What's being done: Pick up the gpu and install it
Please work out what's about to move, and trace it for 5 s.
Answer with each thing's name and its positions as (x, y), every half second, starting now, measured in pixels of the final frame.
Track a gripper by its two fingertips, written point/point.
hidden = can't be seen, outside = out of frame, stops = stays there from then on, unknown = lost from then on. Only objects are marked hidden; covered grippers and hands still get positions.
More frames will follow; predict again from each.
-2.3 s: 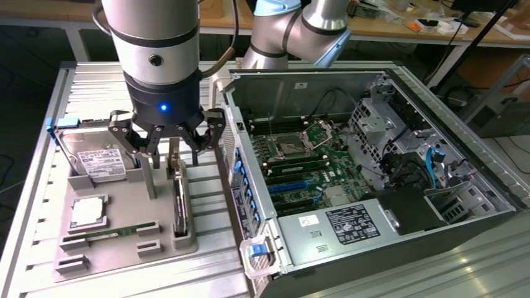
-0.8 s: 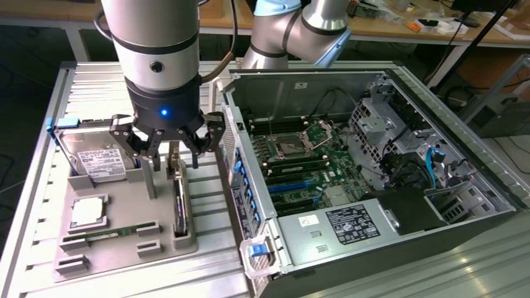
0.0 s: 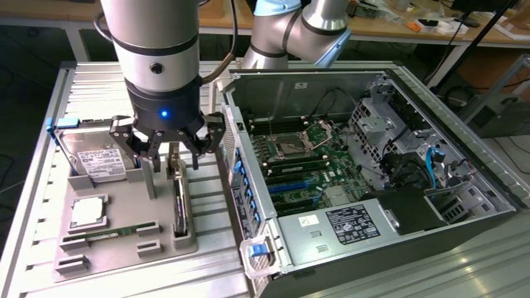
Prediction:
gripper: (193, 164)/(158, 166) (193, 165)/(158, 168) (193, 167)/(158, 170) (193, 169)/(159, 171) (194, 170)/(159, 173) (194, 170)/(159, 173) stops

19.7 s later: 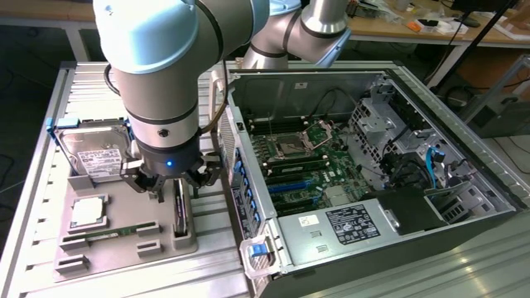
gripper: (193, 194)/(162, 197) (193, 194)/(162, 197) (193, 194)/(162, 197) (194, 194)/(161, 197) (193, 194)/(162, 197) (189, 195)/(166, 197) (189, 193)/(166, 196) (189, 192)/(166, 195) (184, 192)/(171, 193) stops

